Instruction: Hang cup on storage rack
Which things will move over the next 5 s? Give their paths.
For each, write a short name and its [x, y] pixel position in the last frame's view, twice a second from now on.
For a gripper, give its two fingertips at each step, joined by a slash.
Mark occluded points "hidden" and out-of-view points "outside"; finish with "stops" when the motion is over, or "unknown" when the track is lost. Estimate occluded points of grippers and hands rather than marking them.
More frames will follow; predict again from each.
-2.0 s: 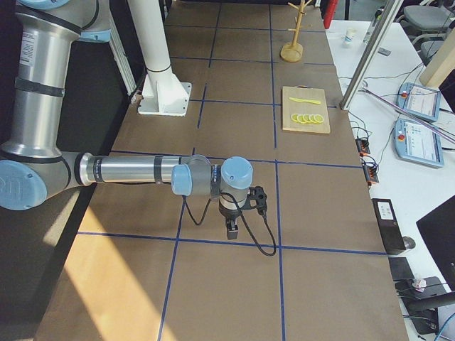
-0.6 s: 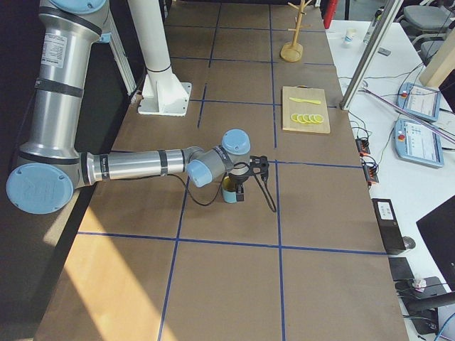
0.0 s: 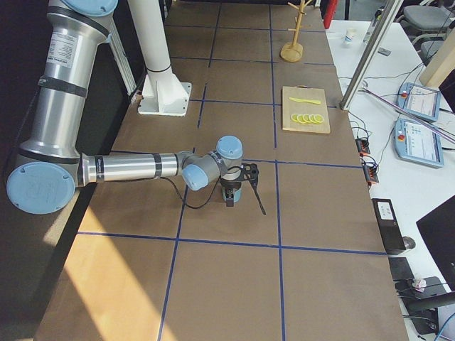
teal cup: [231, 190] [231, 189] [232, 186] [239, 153] [245, 121] [246, 102] [243, 94] stops
robot's right gripper: [231, 185]/[231, 204] [229, 189]/[229, 204] [232, 193]/[232, 193] [242, 168]/[242, 169] [248, 127]/[248, 128] [244, 100]/[244, 100] [241, 96]/[241, 98] [243, 88]/[242, 97] [260, 83]/[260, 96] [280, 119]/[286, 134] [267, 175]/[276, 194]

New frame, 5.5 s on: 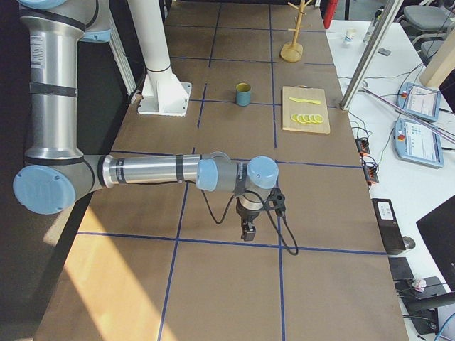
teal cup: [243, 94] [243, 94] [243, 94] [243, 94] [243, 94] [243, 95] [243, 95] [243, 95] [256, 82] [268, 68] [280, 54]
robot's left gripper: outside/[250, 4] [259, 7]/[253, 12] [263, 30]/[252, 32] [257, 55]/[244, 55] [246, 78]/[232, 80] [240, 90]/[226, 93] [245, 94]/[233, 98] [242, 97]/[237, 99] [242, 92]/[239, 94] [254, 79]/[254, 78] [275, 59]/[277, 57]
robot's right gripper: [237, 216]/[241, 239] [227, 224]/[231, 249] stops

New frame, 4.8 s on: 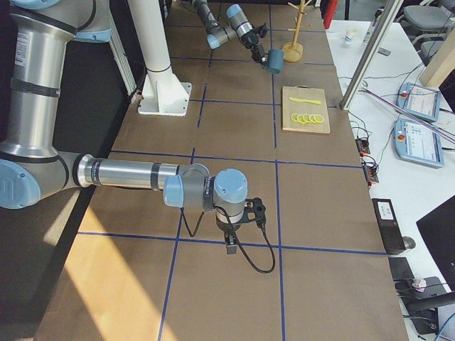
teal cup: [274, 61] [286, 46] [297, 32] [306, 19] [307, 14] [304, 16] stops
robot's left gripper: [263, 70]/[264, 68] [286, 45]/[289, 42] [297, 28]/[299, 24] [299, 21]/[301, 18] [300, 17]/[302, 13] [297, 19]/[298, 15] [293, 20]/[295, 17] [290, 24]/[296, 13] [288, 24]/[296, 9] [276, 19]/[283, 4] [267, 15]/[270, 4]

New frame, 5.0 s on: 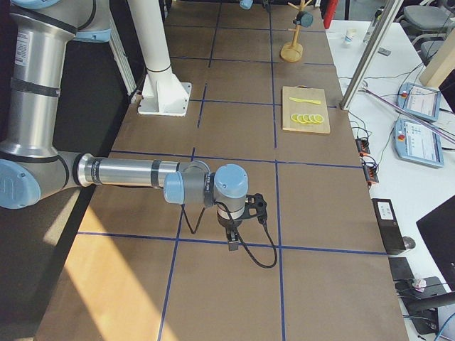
robot's left gripper: [267, 14]/[269, 5] [269, 11]/[265, 10] [272, 6]/[266, 11] [269, 3]/[263, 11] outside/[253, 4] outside/[243, 3] stops

